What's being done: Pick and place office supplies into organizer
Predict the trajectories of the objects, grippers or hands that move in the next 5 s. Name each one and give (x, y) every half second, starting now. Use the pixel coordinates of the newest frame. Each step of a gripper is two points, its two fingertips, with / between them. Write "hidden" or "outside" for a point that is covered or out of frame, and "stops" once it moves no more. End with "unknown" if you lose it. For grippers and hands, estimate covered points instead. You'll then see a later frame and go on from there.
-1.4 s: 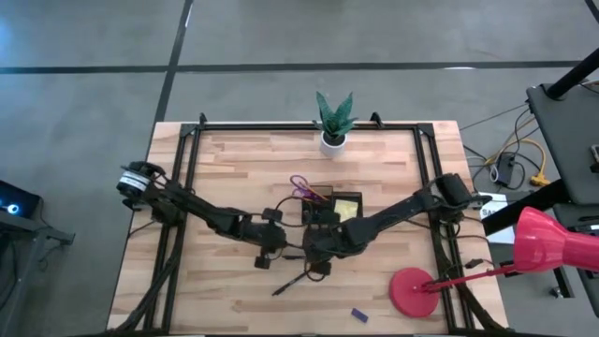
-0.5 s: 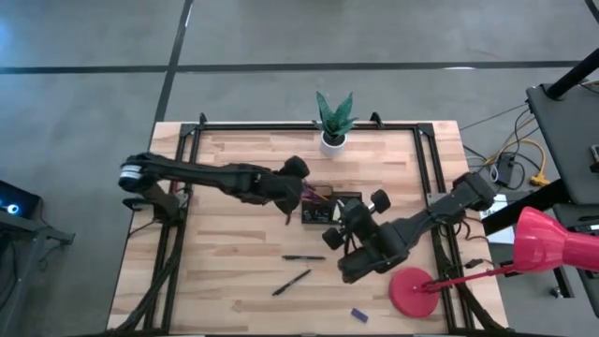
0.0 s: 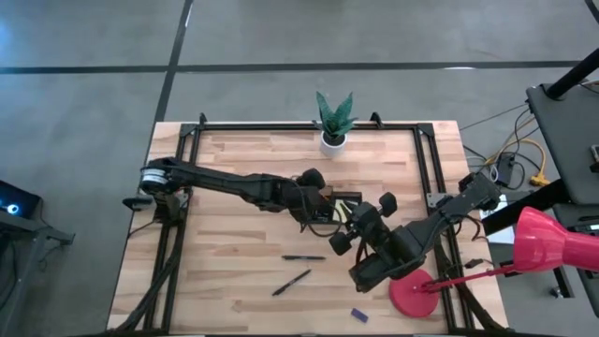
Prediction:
robot's left gripper: (307, 182)/(305, 183) (299, 178)/(292, 187) (282, 238)/(281, 250) (283, 253)/(281, 259) stops
robot's right gripper: (342, 203)/(343, 202) (343, 208)/(345, 207) (331, 258)/(332, 256) (324, 251)/(325, 250) (321, 262)/(322, 260) (322, 261)/(322, 260) (321, 259)/(321, 258) (319, 258)/(319, 256) (317, 241)/(316, 240) (320, 244)/(319, 242) (320, 245)/(318, 242)

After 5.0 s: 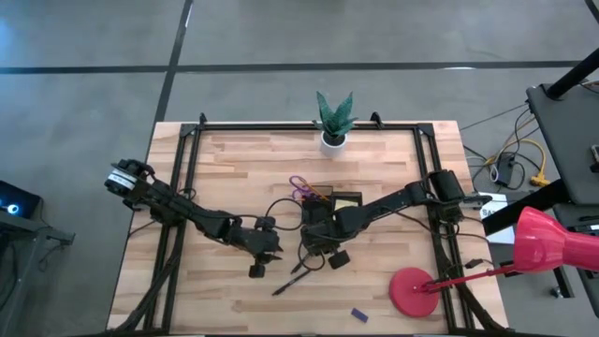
black pen: (305, 257) (303, 254) (302, 251) (300, 249) (300, 249) (300, 250) (299, 250) (299, 249) (294, 242) (292, 215) (298, 195)
robot's left gripper: (284, 252)/(283, 258) (284, 252)/(283, 258) (284, 252)/(283, 258) (282, 251)/(281, 257) (281, 246)/(280, 252) (283, 247)/(282, 256) (284, 249)/(283, 259) (284, 251)/(284, 254) (281, 243)/(281, 246) (274, 209)/(274, 211) (283, 181)/(282, 183)
robot's right gripper: (320, 245)/(318, 242) (317, 247)/(314, 242) (319, 246)/(318, 244) (318, 247)/(318, 246) (316, 249)/(316, 248) (315, 249)/(315, 248) (315, 249)/(315, 248) (315, 249)/(314, 248) (310, 242)/(310, 241) (325, 208)/(328, 205) (343, 193)/(346, 191)

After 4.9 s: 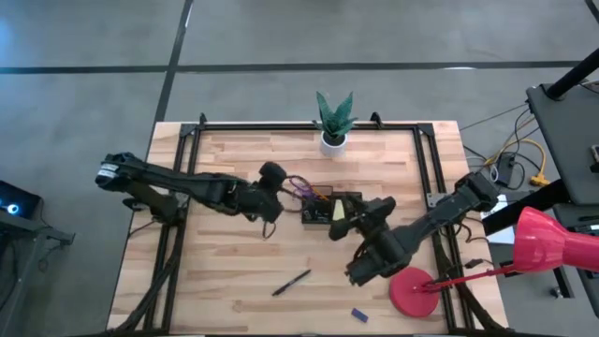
black pen: (296, 195) (306, 197) (316, 199) (324, 200) (324, 197) stops
robot's left gripper: (280, 184)/(279, 186) (295, 168)/(293, 169) (305, 174)/(302, 175) (310, 177)/(303, 181) (280, 180)/(280, 191) (252, 221)/(254, 230) (259, 249)/(259, 256) (258, 262)/(257, 269) stops
robot's right gripper: (342, 195)/(346, 194) (348, 180)/(351, 179) (348, 180)/(351, 178) (348, 181)/(351, 179) (346, 203)/(349, 200) (339, 247)/(339, 244) (313, 275)/(311, 272) (329, 285)/(329, 282) (357, 323)/(358, 319) (357, 323)/(360, 311) (363, 324)/(367, 313)

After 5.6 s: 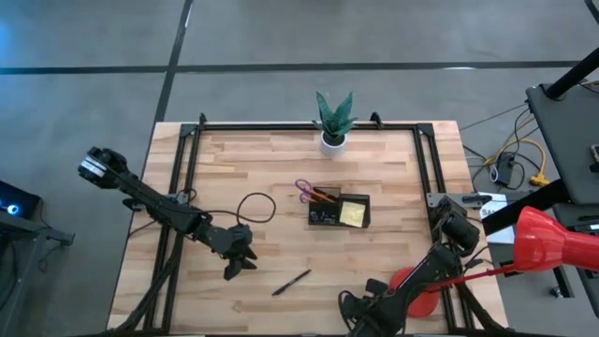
robot's left gripper: (258, 260)/(257, 268) (258, 260)/(257, 268) (258, 260)/(257, 268) (259, 259)/(258, 267) (255, 251)/(255, 258) (256, 240)/(257, 247) (256, 220)/(257, 225) (256, 218)/(257, 224) (256, 218)/(258, 224) (257, 220)/(259, 226) (260, 240)/(260, 246)
robot's right gripper: (362, 317)/(364, 312) (351, 304)/(352, 302) (329, 257)/(330, 254) (343, 203)/(344, 201) (353, 212)/(354, 209) (336, 218)/(336, 215) (329, 217)/(329, 215) (326, 218)/(326, 215) (324, 220)/(324, 212) (326, 247)/(323, 239) (315, 272)/(311, 266)

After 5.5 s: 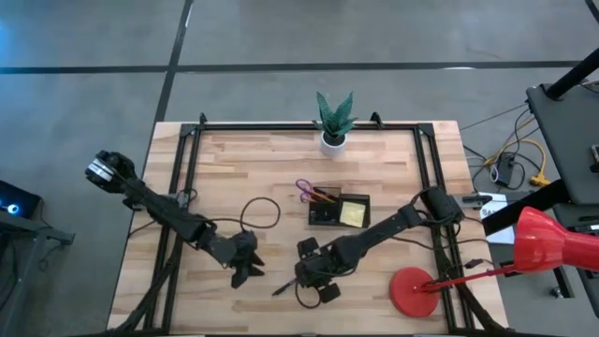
black pen with grip: (291, 283) (292, 281) (292, 275) (291, 273) (290, 271) (289, 269) (289, 268) (289, 268) (289, 267) (288, 265) (286, 258)
robot's left gripper: (265, 266)/(264, 274) (266, 270)/(265, 278) (266, 270)/(265, 278) (263, 268)/(262, 276) (262, 266)/(260, 275) (261, 268)/(259, 278) (270, 268)/(268, 278) (274, 267)/(272, 276) (277, 264)/(275, 274) (277, 265)/(276, 269) (273, 262)/(273, 265)
robot's right gripper: (309, 279)/(306, 272) (309, 274)/(308, 271) (312, 272)/(312, 271) (312, 270)/(311, 270) (312, 269)/(312, 269) (311, 266)/(311, 265) (311, 265)/(311, 265) (310, 266)/(310, 265) (310, 266)/(310, 265) (308, 266)/(308, 266) (312, 252)/(312, 251)

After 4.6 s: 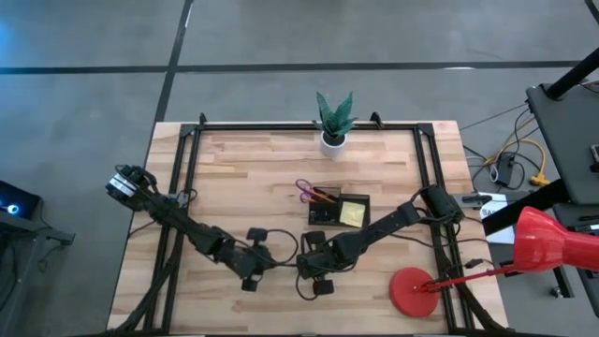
black pen with grip: (288, 265) (286, 254) (289, 216) (309, 189) (327, 196) (332, 198) stops
robot's left gripper: (277, 265)/(276, 269) (272, 260)/(272, 262) (271, 208)/(271, 210) (291, 175)/(290, 177) (305, 181)/(303, 183) (314, 187)/(312, 189) (319, 186)/(313, 192) (306, 190)/(303, 200) (274, 188)/(272, 198) (248, 189)/(246, 198) (241, 189)/(237, 197)
robot's right gripper: (308, 266)/(308, 266) (315, 246)/(316, 245) (343, 245)/(344, 245) (345, 247)/(345, 247) (348, 246)/(348, 245) (350, 244)/(351, 244) (350, 245)/(350, 244) (340, 254)/(340, 254) (330, 206)/(331, 205) (374, 157)/(374, 157) (376, 176)/(376, 176)

